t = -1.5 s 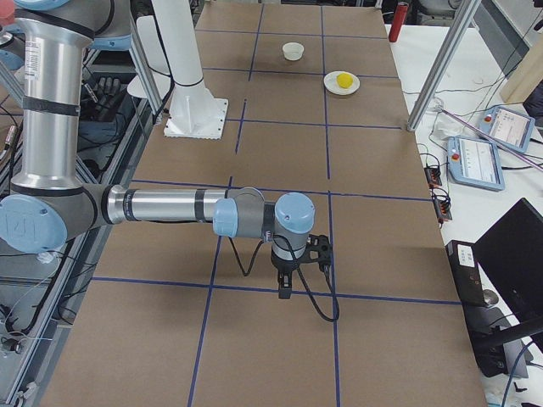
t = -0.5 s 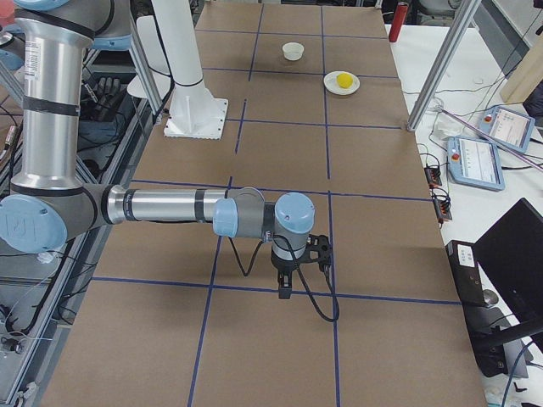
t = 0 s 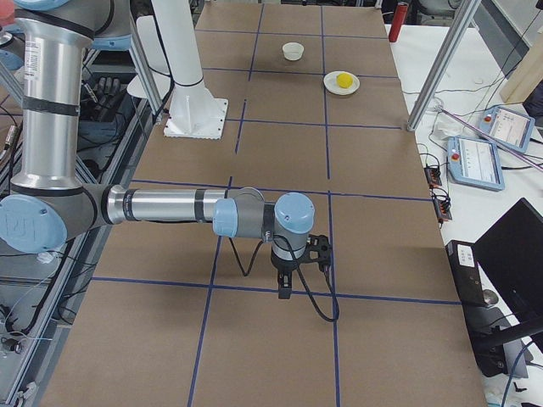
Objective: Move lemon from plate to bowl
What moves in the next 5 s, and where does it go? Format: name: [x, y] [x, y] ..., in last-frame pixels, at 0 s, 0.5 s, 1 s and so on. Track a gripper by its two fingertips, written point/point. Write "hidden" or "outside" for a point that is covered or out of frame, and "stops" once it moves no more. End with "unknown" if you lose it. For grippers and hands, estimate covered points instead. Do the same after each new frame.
yellow lemon: [344, 81] [344, 81] [344, 81] [344, 81] [344, 81] [344, 81] [336, 69] [327, 57] [318, 47] [308, 46] [297, 45]
right gripper: outside outside outside [337, 74]/[348, 67] [337, 80]/[348, 73] [338, 85]/[348, 78] [330, 74]/[339, 68] [322, 62]/[329, 55] [313, 53]/[319, 46] [304, 52]/[309, 44] [296, 50]/[298, 43]

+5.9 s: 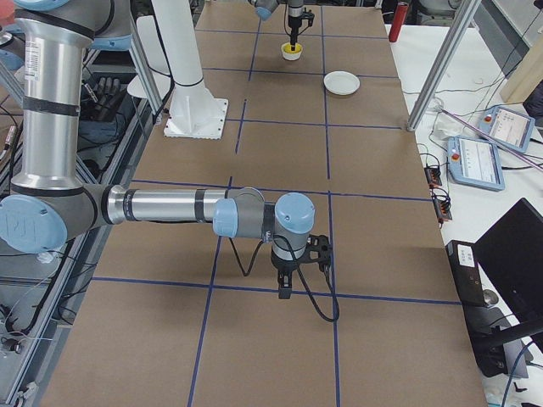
right gripper: [293, 51]/[294, 42] [297, 30]/[298, 23] outside outside outside outside outside outside outside outside outside

